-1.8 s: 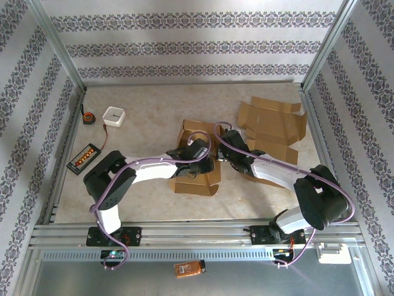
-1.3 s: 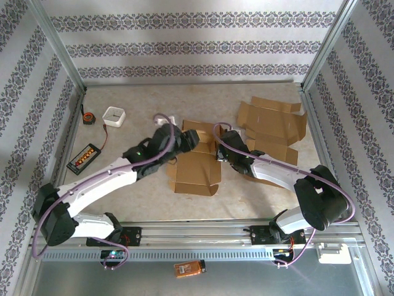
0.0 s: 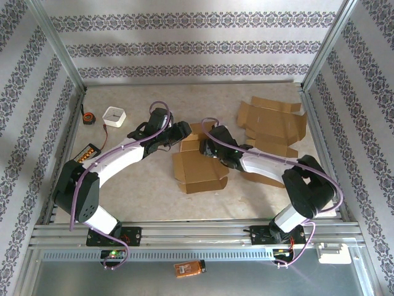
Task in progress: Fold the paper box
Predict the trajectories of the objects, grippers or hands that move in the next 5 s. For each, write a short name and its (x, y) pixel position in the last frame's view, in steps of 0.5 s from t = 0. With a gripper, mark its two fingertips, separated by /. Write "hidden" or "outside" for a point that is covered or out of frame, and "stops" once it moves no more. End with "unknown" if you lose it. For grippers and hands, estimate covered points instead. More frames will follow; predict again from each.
brown cardboard box: (200, 159) (203, 162) (203, 162) (202, 161) (198, 160) (191, 164) (225, 162) (223, 164) (220, 167) (218, 168) (217, 165)
robot's left gripper: (181, 136)/(189, 131) (181, 136)/(190, 131) (182, 138)/(191, 133) (183, 138)/(192, 133) (177, 137)/(188, 131) (164, 134)/(176, 126) (150, 135)/(161, 126) (139, 144)/(151, 136) (118, 145)/(131, 136) (121, 145)/(135, 137) (122, 146)/(136, 138)
robot's right gripper: (203, 145)/(214, 146) (214, 146)/(233, 139) (229, 146)/(241, 135) (211, 143)/(218, 135) (202, 135)/(208, 132) (199, 137)/(200, 137) (215, 131)/(216, 129) (196, 155)/(195, 154) (190, 165)/(187, 156) (193, 160)/(191, 150) (191, 162)/(190, 159)

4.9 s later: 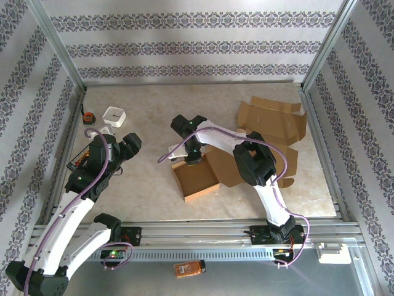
brown cardboard box: (217, 166) (217, 158) (191, 144) (193, 152) (193, 155) (193, 155) (193, 154) (191, 155) (190, 147) (197, 146) (202, 151)
robot's left gripper: (122, 146)/(136, 138) (120, 147)/(134, 139) (112, 153)/(126, 145) (121, 152)/(135, 145) (146, 136)/(161, 133) (162, 130)/(174, 128) (172, 130)/(180, 129) (177, 129)/(177, 129) (174, 117)/(175, 117) (183, 125)/(183, 125) (187, 144)/(188, 144)
robot's right gripper: (191, 163)/(190, 159) (193, 157)/(192, 156) (167, 160)/(164, 158) (180, 171)/(171, 165) (198, 122)/(212, 113) (213, 123)/(225, 127) (213, 132)/(221, 135) (215, 131)/(218, 132) (210, 119)/(213, 119) (214, 123)/(214, 123) (215, 137)/(215, 137)

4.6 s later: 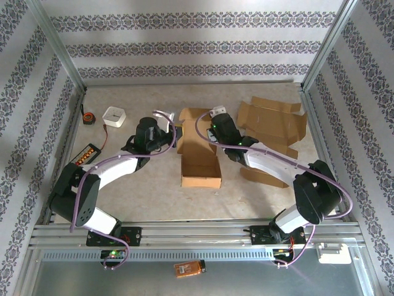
brown cardboard box: (199, 147) (203, 152) (206, 158) (216, 170) (223, 175) (216, 173) (209, 168) (213, 158) (216, 152) (214, 152) (210, 153)
robot's left gripper: (183, 127)/(183, 127) (188, 146)/(189, 147) (189, 134)/(189, 134) (199, 145)/(200, 145) (198, 158)/(198, 158) (198, 152)/(198, 152) (193, 146)/(193, 146) (179, 139)/(189, 144) (176, 134)/(186, 141) (186, 133)/(194, 139) (189, 133)/(190, 134)
robot's right gripper: (214, 125)/(215, 125) (216, 141)/(216, 141) (218, 137)/(219, 137) (217, 147)/(218, 147) (217, 162)/(224, 157) (222, 147)/(232, 124) (218, 143)/(218, 134) (215, 132)/(215, 132) (212, 125)/(212, 125) (211, 126)/(211, 125) (211, 131)/(212, 118)

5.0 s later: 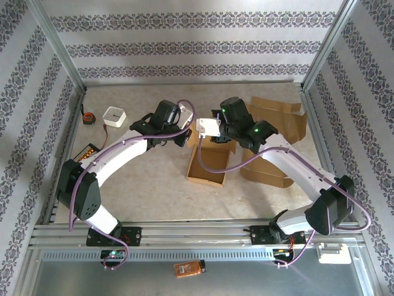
brown cardboard box: (209, 154) (207, 149) (207, 143) (206, 138) (205, 134) stops
robot's left gripper: (189, 133)/(190, 133) (188, 127)/(188, 127) (188, 125)/(188, 125) (187, 119)/(187, 119) (186, 119)/(187, 119) (186, 122)/(187, 122) (187, 122)/(188, 122) (181, 137)/(185, 137) (178, 138)/(187, 137) (177, 126)/(186, 125) (178, 128)/(187, 123)
robot's right gripper: (211, 132)/(212, 117) (224, 129)/(237, 119) (231, 131)/(234, 129) (224, 122)/(226, 122) (221, 119)/(221, 119) (220, 120)/(221, 121) (220, 122)/(220, 122) (220, 131)/(222, 131) (214, 138)/(225, 137) (218, 124)/(234, 124) (215, 121)/(227, 125)

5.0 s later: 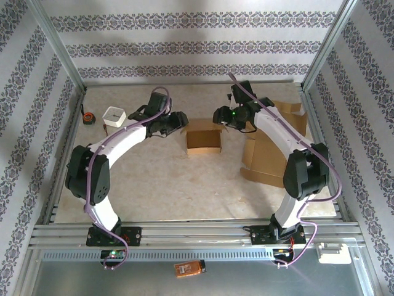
robot's left gripper: (178, 127)/(186, 122) (184, 133)/(191, 128) (186, 133)/(191, 129) (184, 142)/(190, 137) (181, 145)/(188, 141) (183, 137)/(191, 133) (183, 143)/(191, 139) (181, 141)/(193, 135) (186, 146)/(196, 138) (196, 141)/(201, 135) (192, 137)/(197, 131)
robot's right gripper: (216, 121)/(227, 124) (215, 129)/(224, 132) (215, 134)/(223, 137) (214, 138)/(222, 140) (213, 142)/(223, 143) (217, 131)/(228, 133) (216, 138)/(222, 140) (221, 139)/(223, 141) (223, 139)/(224, 141) (223, 139)/(225, 141) (219, 131)/(232, 129)

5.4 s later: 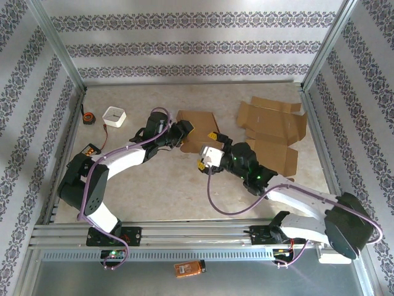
brown cardboard box: (199, 133) (198, 130) (199, 128) (197, 140) (195, 153) (193, 155) (192, 154) (192, 154) (193, 155) stops
robot's left gripper: (188, 135)/(193, 128) (188, 133)/(193, 126) (188, 132)/(193, 122) (156, 119)/(173, 118) (143, 147)/(161, 160) (144, 154)/(160, 172) (153, 148)/(167, 164) (159, 139)/(175, 152) (155, 136)/(173, 147) (161, 133)/(177, 141) (167, 143)/(178, 149)
robot's right gripper: (199, 159)/(209, 137) (199, 144)/(203, 126) (200, 136)/(202, 128) (201, 143)/(201, 132) (196, 157)/(197, 148) (191, 159)/(192, 143) (206, 141)/(218, 129) (214, 146)/(223, 140) (214, 146)/(218, 143) (215, 144)/(216, 143) (215, 143)/(216, 142)

